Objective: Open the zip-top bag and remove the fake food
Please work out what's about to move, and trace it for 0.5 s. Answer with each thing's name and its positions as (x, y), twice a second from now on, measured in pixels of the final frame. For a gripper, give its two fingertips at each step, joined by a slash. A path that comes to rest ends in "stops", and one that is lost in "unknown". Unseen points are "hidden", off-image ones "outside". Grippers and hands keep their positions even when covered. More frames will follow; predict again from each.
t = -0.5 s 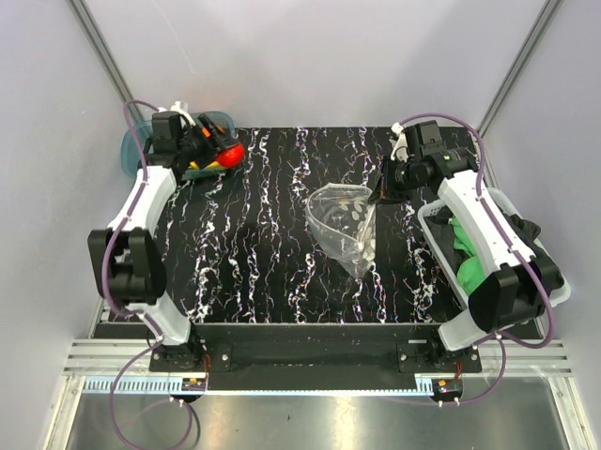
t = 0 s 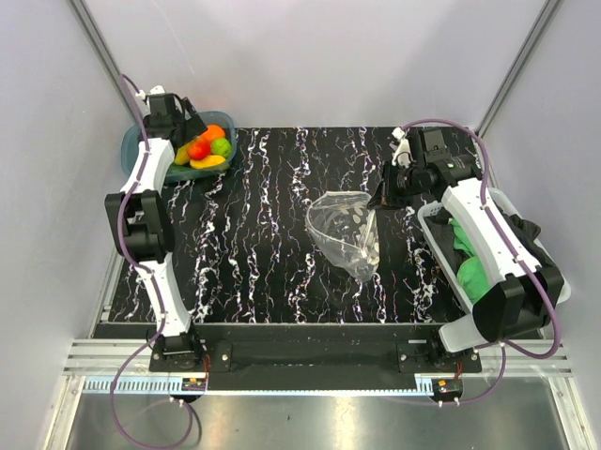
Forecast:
clear zip-top bag: (346, 233) (359, 207)
robot's left gripper: (175, 142)/(199, 127) (189, 168)/(217, 153)
robot's right gripper: (368, 207)/(368, 207) (375, 182)/(375, 182)

